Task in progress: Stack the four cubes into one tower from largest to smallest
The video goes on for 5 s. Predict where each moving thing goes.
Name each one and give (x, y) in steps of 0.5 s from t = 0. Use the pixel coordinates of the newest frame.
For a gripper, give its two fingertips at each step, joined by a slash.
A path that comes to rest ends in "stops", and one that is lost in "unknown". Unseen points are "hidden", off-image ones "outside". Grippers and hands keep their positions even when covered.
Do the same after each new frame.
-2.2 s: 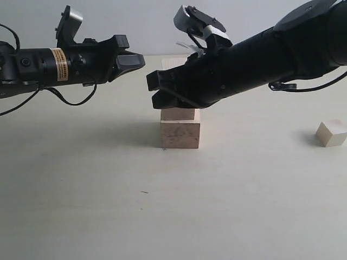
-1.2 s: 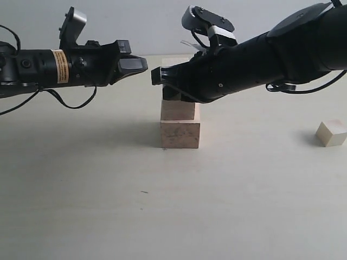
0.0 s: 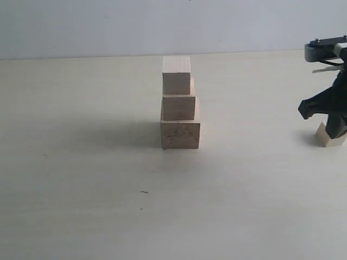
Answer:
smallest pale wooden cube: (331, 133) (331, 133) (331, 133) (331, 133) (331, 133) (331, 135) (325, 137) (323, 136) (323, 132) (323, 132) (323, 129)
robot's right gripper: (329, 132)/(329, 132) (320, 130)/(328, 129) (334, 148)/outside (327, 135)/outside (316, 133)/outside (309, 143)/(341, 141) (317, 149)/(336, 150) (312, 146)/(343, 147) (307, 122)/(339, 125) (311, 128)/(336, 132) (313, 124)/(337, 126)

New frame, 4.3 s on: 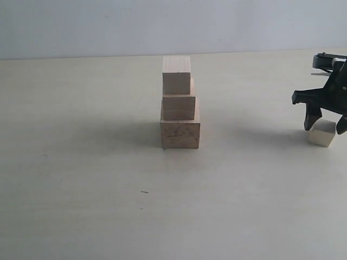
smallest pale wooden cube: (323, 132) (324, 131) (309, 118) (296, 53) hidden (142, 36) (157, 36) (169, 38) (174, 49) (175, 55) (175, 55)
robot's right gripper: (308, 127)/(339, 131) (313, 130)/(337, 132) (299, 112)/(322, 116) (283, 44)/(306, 49) outside (124, 29)/(156, 30) (147, 26)/(177, 26) (152, 24)/(181, 26) (159, 44)/(187, 43) (163, 49)/(190, 47) (159, 50)/(187, 50)

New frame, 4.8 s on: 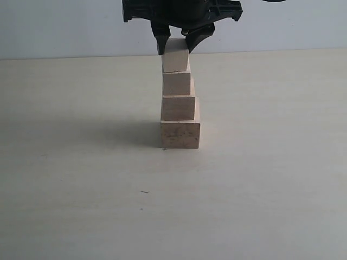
robot's right gripper: (159, 50)/(187, 50) (161, 49)/(189, 49) (161, 49)/(189, 49) (161, 49)/(188, 49) (157, 49)/(191, 50) (159, 49)/(189, 50) (161, 48)/(188, 50) (156, 48)/(193, 51) (152, 37)/(190, 41) outside outside

